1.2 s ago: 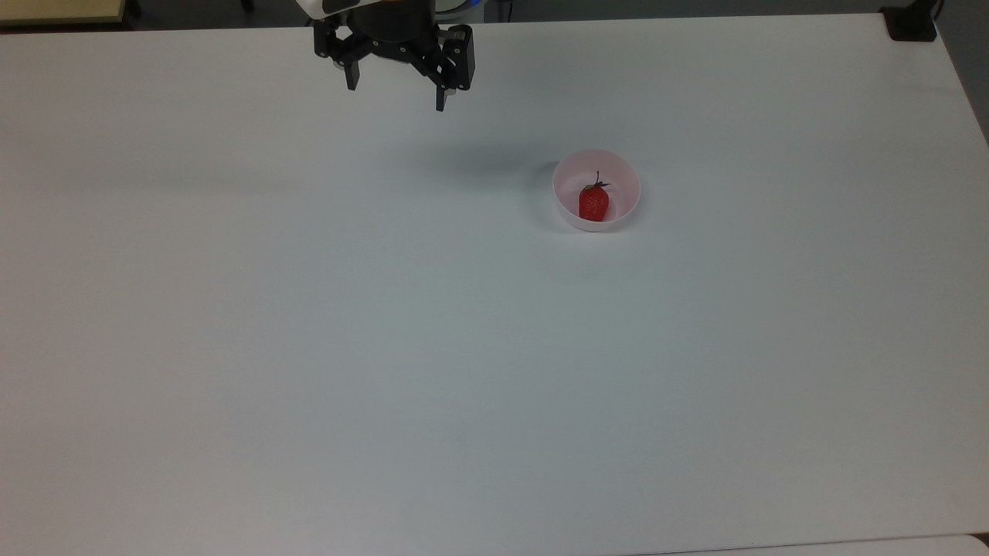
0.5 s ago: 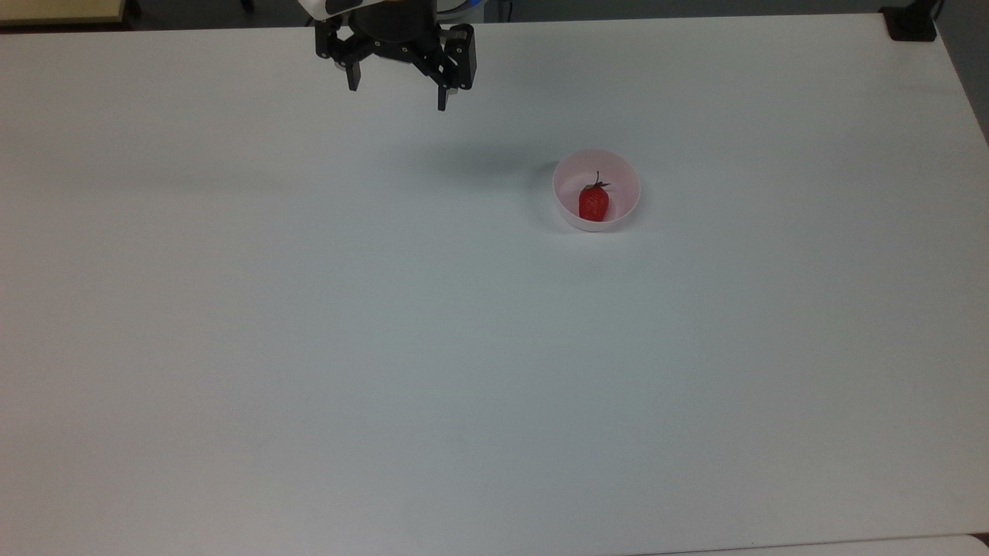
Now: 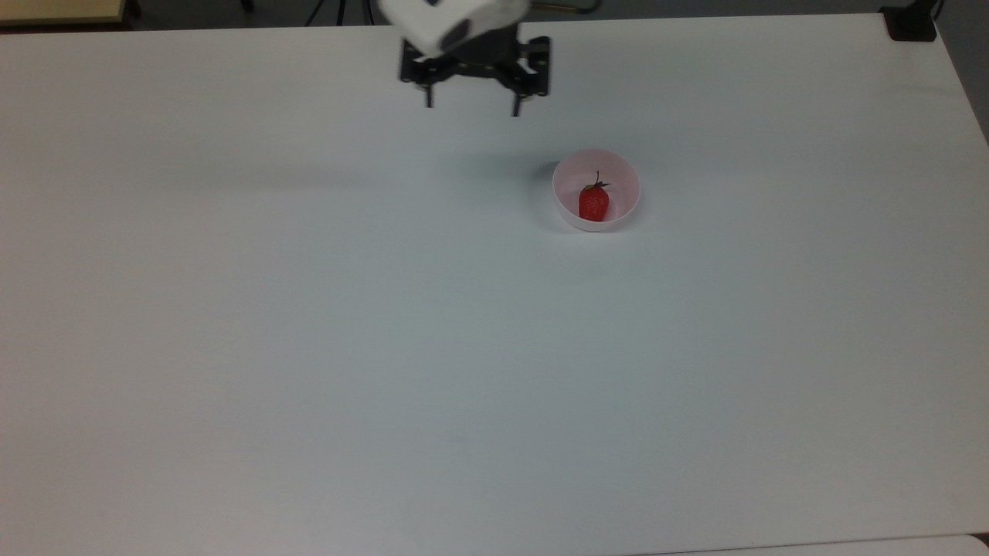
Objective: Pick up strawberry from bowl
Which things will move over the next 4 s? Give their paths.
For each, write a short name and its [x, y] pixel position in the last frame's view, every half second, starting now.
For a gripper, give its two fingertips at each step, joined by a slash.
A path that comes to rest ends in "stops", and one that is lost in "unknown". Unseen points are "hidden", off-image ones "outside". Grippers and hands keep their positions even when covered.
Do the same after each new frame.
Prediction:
red strawberry: [593, 201] [593, 201] [593, 201] [593, 201] [584, 204] [568, 172] [474, 203] [370, 252] [365, 253]
gripper: [433, 101]/[511, 108] [526, 133]/[593, 138] [574, 163]/[627, 169] [572, 187]/[621, 195] [569, 203]/[604, 209] [564, 153]/[596, 157] [429, 201]/[462, 200] [352, 250]/[385, 250] [315, 228]/[385, 232]

